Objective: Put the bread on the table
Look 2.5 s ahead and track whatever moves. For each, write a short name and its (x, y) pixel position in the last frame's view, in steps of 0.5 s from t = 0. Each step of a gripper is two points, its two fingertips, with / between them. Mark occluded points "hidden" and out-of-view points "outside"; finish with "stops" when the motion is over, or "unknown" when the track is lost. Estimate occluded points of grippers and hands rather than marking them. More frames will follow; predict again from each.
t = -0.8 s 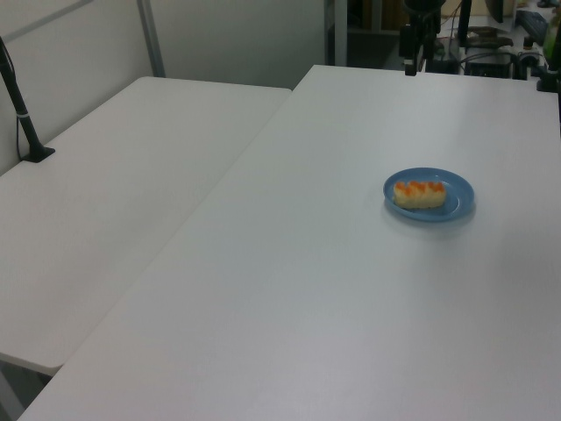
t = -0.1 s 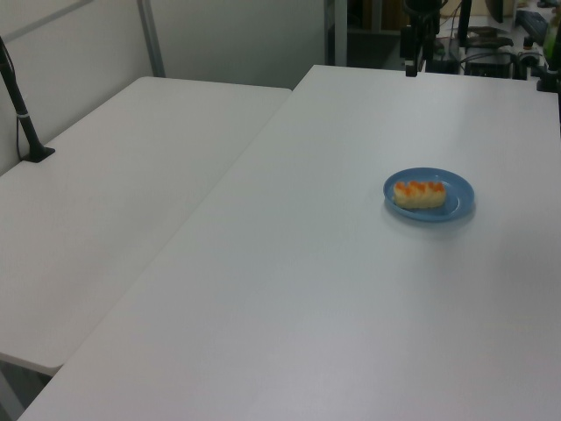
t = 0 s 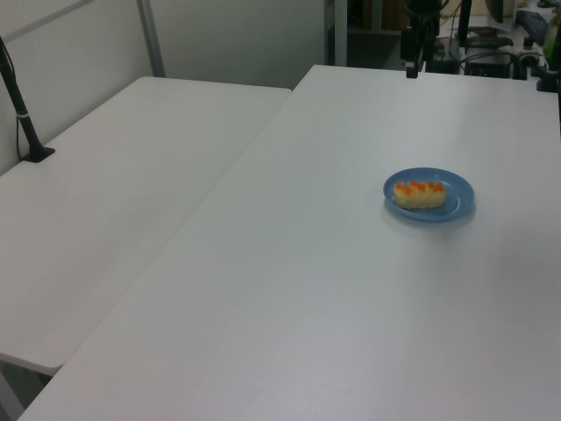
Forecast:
bread with orange topping: (420, 195) (420, 195) (420, 194) (420, 192) (393, 173) (348, 215)
gripper: (427, 63)/(413, 79) (428, 115)/(421, 134) (427, 164)/(428, 186) (423, 184)/(424, 200) (400, 167)/(400, 173) (355, 212)/(352, 222)

